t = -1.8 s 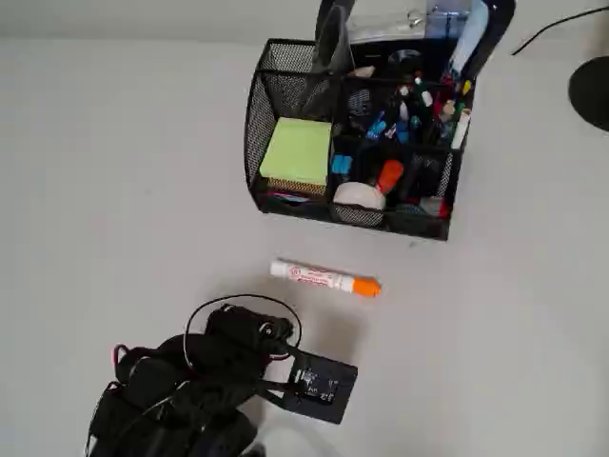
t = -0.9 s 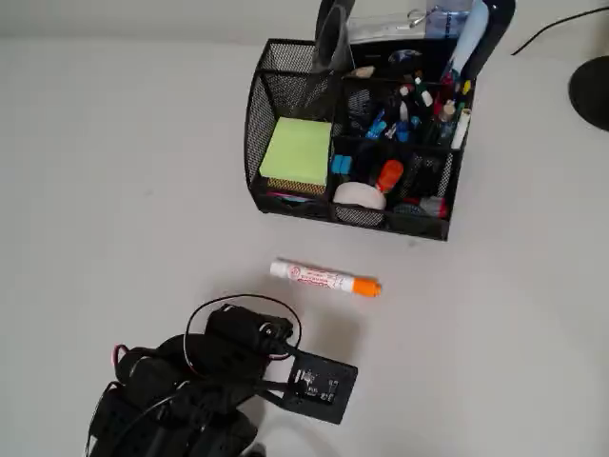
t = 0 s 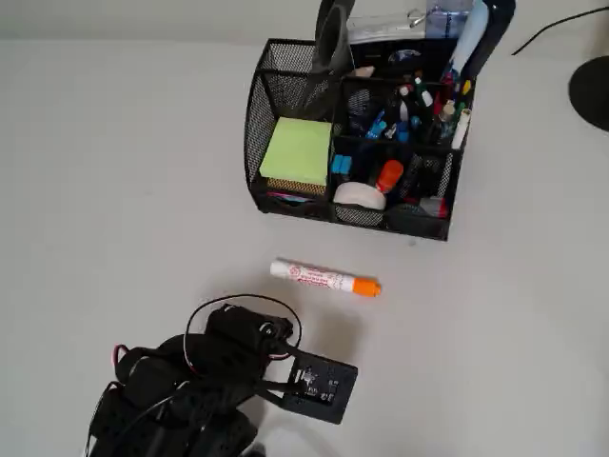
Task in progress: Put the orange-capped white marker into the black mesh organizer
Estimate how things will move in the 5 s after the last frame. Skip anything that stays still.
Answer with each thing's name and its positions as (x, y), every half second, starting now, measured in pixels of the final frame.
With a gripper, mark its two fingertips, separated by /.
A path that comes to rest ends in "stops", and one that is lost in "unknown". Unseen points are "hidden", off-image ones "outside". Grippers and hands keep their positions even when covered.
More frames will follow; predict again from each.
orange-capped white marker: (325, 278) (325, 278) (325, 278) (325, 278) (325, 278) (325, 278) (325, 278) (325, 280) (324, 277) (328, 233) (345, 149)
gripper: (286, 344)/(286, 344) (286, 344)/(286, 344) (286, 344)/(286, 344) (286, 344)/(286, 344) (284, 343)/(284, 342) (280, 312)/(278, 294) (313, 287)/(322, 251) (336, 300)/(350, 272) (346, 295)/(351, 285) (358, 246)/(359, 233) (397, 131)/(392, 115)

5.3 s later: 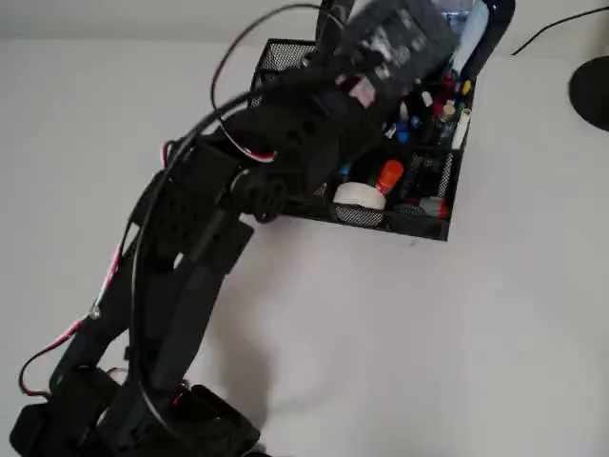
orange-capped white marker: (358, 99) (336, 76) (361, 92) (366, 110) (364, 112) (370, 107) (376, 101) (380, 97) stops
gripper: (400, 74)/(390, 59) (374, 31)/(362, 20) (403, 43)/(391, 33) (397, 90)/(386, 81) (394, 105)/(340, 59) (388, 115)/(378, 78) (338, 244)/(338, 244) (301, 279)/(301, 279) (278, 309)/(278, 308) (272, 325)/(272, 325) (272, 324)/(273, 320)

